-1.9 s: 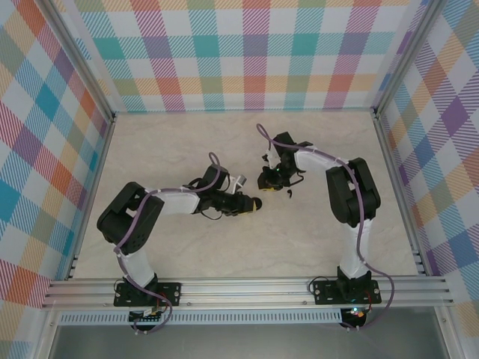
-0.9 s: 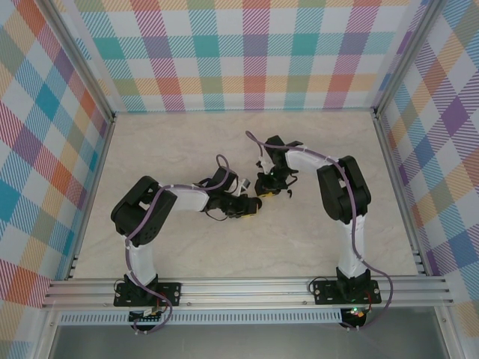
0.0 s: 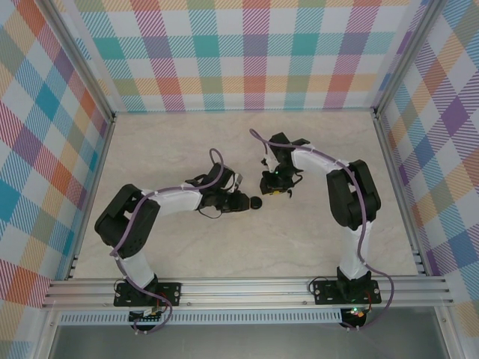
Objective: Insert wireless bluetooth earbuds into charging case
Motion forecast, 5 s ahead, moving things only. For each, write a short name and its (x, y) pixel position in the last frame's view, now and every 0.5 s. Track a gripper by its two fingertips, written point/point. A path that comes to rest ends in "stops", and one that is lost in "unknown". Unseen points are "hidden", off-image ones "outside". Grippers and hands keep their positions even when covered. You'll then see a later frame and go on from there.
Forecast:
robot's left gripper: (242, 206)/(248, 207) (250, 208)/(255, 207) (253, 211)/(257, 211) (250, 210)/(254, 210) (241, 207)/(248, 206) (242, 206)/(252, 204) (246, 206)/(255, 204) stops
robot's right gripper: (266, 193)/(272, 192) (258, 190)/(264, 189) (258, 194)/(264, 193) (263, 196)/(269, 194) (267, 193)/(274, 192) (261, 196)/(268, 196) (260, 199)/(266, 199) stops

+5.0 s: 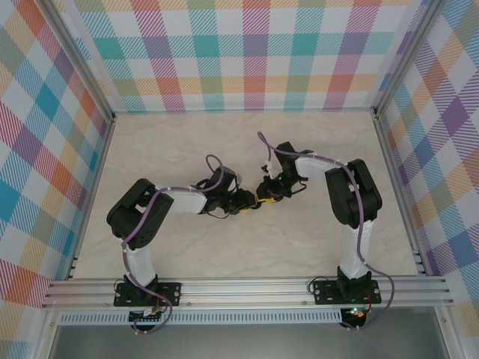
round black charging case: (255, 203) (255, 201) (255, 199) (252, 196) (250, 192) (252, 182) (255, 173) stops
robot's left gripper: (249, 206)/(255, 204) (250, 204)/(255, 202) (252, 200)/(257, 198) (252, 197)/(255, 195) (249, 180)/(252, 180) (250, 170)/(251, 171) (251, 169)/(253, 171) stops
robot's right gripper: (259, 200)/(263, 201) (260, 200)/(263, 201) (262, 199)/(264, 200) (262, 196)/(267, 197) (270, 176)/(276, 177) (268, 170)/(272, 168) (260, 174)/(263, 172) stops

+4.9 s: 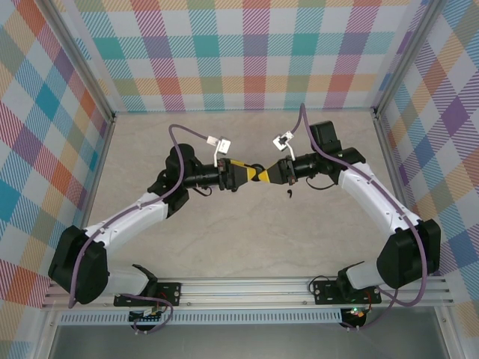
round black charging case: (257, 173) (257, 174) (257, 174) (257, 173) (256, 172) (257, 172) (256, 171) (257, 172) (254, 170) (250, 170) (246, 171)
robot's left gripper: (250, 166)/(255, 171) (255, 172)/(258, 175) (255, 173)/(258, 176) (255, 176)/(257, 178) (256, 171)/(257, 175) (256, 171)/(257, 175) (256, 170)/(257, 174) (258, 174)/(259, 178) (254, 170)/(255, 174) (246, 170)/(248, 173) (242, 172)/(244, 175)
robot's right gripper: (261, 176)/(262, 174) (261, 177)/(262, 176) (261, 177)/(262, 176) (262, 176)/(268, 170) (267, 172)/(274, 161) (260, 173)/(267, 161) (261, 170)/(269, 158) (265, 164)/(275, 152) (279, 152)/(293, 142) (289, 170)/(303, 168) (288, 186)/(300, 186)

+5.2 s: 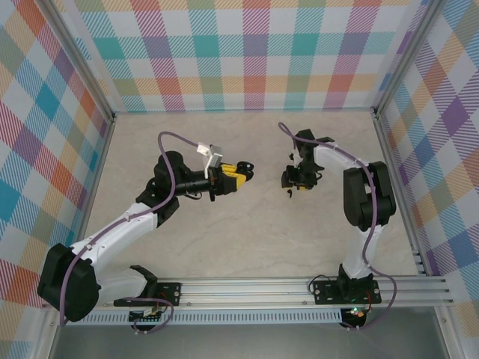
robot's right gripper: (288, 187)/(299, 187) (286, 187)/(296, 187) (287, 190)/(295, 189) (289, 191)/(296, 190) (289, 191)/(294, 191) (289, 186)/(294, 186) (287, 185)/(291, 185) (281, 176)/(285, 176) (270, 165)/(274, 164) (260, 164)/(264, 162) (257, 157)/(261, 155)

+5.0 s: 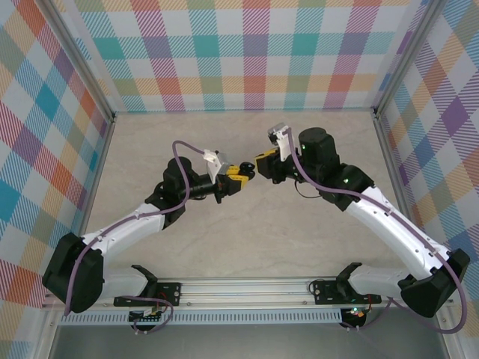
round black charging case: (246, 171) (246, 169) (246, 167) stops
robot's left gripper: (245, 173)/(247, 177) (245, 170)/(247, 175) (245, 168)/(248, 172) (245, 166)/(248, 170) (245, 166)/(247, 170) (244, 164)/(247, 168) stops
robot's right gripper: (257, 157)/(261, 154) (253, 156)/(258, 153) (250, 157)/(255, 154) (250, 157)/(254, 154) (250, 157)/(254, 154) (249, 158)/(253, 155) (247, 160)/(253, 156) (245, 161)/(258, 153) (252, 159)/(266, 153) (255, 160)/(270, 154) (261, 157)/(276, 152)

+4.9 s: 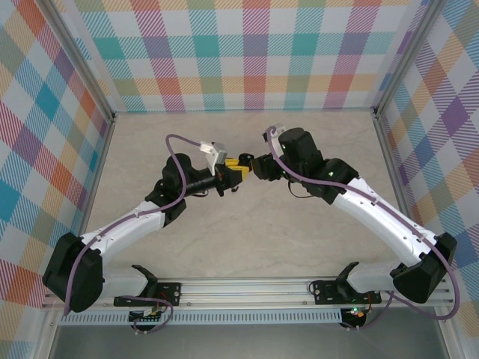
round black charging case: (245, 163) (240, 166) (237, 170) (237, 173) (237, 174) (237, 175) (237, 175) (237, 175) (238, 174) (238, 171) (237, 170)
small black earbud: (249, 168) (244, 170) (242, 174) (242, 177) (242, 179) (242, 179) (242, 179) (243, 179) (243, 178) (243, 176) (242, 174)
small black earbud: (235, 189) (235, 189) (235, 189) (235, 189) (235, 189) (243, 191) (244, 191) hidden hidden hidden (245, 191)
robot's left gripper: (244, 164)/(247, 167) (237, 163)/(239, 167) (235, 172)/(236, 177) (235, 173)/(236, 178) (235, 175)/(236, 179) (235, 175)/(236, 180) (235, 175)/(236, 180) (235, 176)/(237, 180) (235, 175)/(237, 180) (234, 171)/(236, 175) (234, 170)/(236, 175)
robot's right gripper: (258, 159)/(272, 153) (273, 159)/(288, 157) (246, 178)/(257, 176) (232, 187)/(242, 182) (227, 190)/(237, 183) (234, 190)/(242, 184) (238, 190)/(245, 185) (245, 196)/(252, 191) (244, 191)/(251, 187) (251, 178)/(255, 176) (251, 183)/(254, 181)

